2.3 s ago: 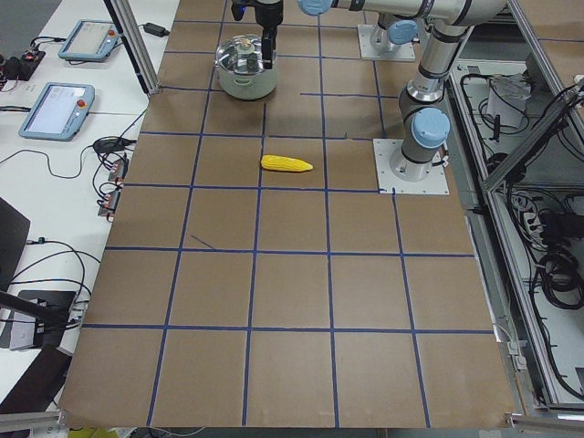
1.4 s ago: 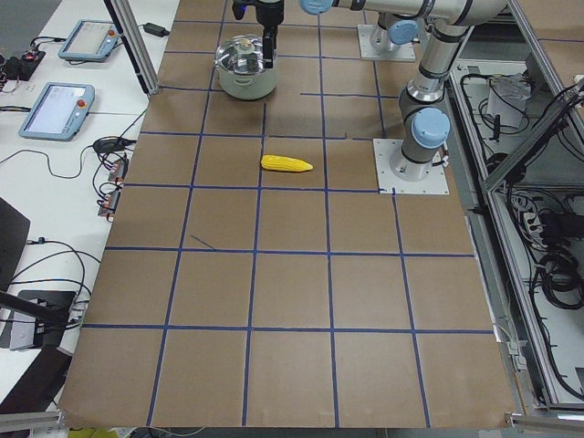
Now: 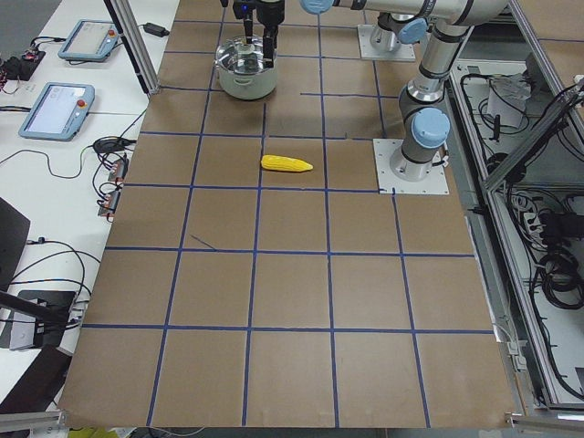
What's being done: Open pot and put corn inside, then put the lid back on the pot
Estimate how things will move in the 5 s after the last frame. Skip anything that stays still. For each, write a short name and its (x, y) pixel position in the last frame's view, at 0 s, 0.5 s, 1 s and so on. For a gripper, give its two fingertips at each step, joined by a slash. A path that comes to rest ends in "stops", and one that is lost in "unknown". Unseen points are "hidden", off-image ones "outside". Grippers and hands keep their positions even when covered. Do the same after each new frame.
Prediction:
robot's right gripper: (252, 43)/(252, 30) (251, 47)/(250, 33) (251, 51)/(251, 38) (251, 51)/(250, 38) (247, 50)/(246, 37) (245, 49)/(245, 36) (247, 52)/(246, 38) (247, 51)/(246, 42) (243, 40)/(243, 32) outside outside

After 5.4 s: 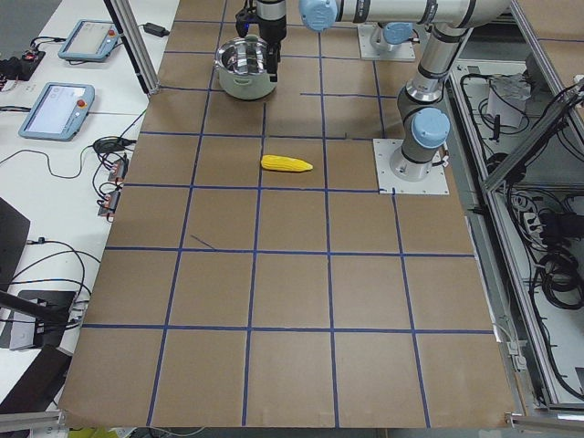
yellow corn cob: (286, 164) (286, 164) (286, 164) (286, 164) (282, 153) (269, 119) (257, 86) (252, 79) (247, 72) (241, 65) (243, 64)
robot's left gripper: (274, 82)/(277, 64) (273, 134)/(276, 115) (274, 163)/(279, 144) (279, 171)/(283, 152) (278, 167)/(280, 158) (266, 140)/(267, 135) (254, 90)/(254, 85) (244, 59)/(244, 55) (239, 56)/(239, 52) (236, 61)/(238, 49) (232, 63)/(235, 46)

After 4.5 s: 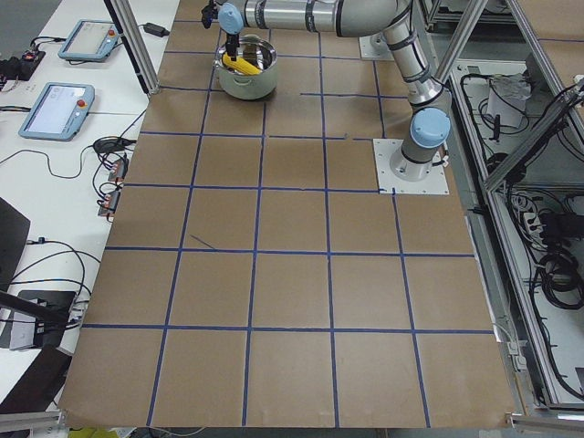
glass pot lid: hidden hidden hidden (248, 28) (248, 36) (248, 50) stops
robot's left gripper: (235, 61)/(238, 48) (231, 64)/(234, 47) (235, 78)/(240, 60) (267, 77)/(270, 59) (261, 65)/(264, 46) stops
robot's right gripper: outside outside outside (248, 12)/(250, 4) (250, 30)/(251, 22) (249, 45)/(251, 37) (248, 49)/(250, 41) stops

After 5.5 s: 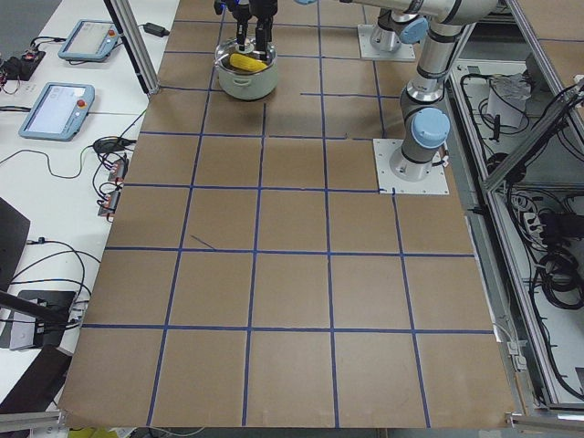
robot's right gripper: (245, 50)/(246, 42) (243, 51)/(245, 37) (242, 42)/(245, 27) (246, 3)/outside outside outside outside outside outside stops

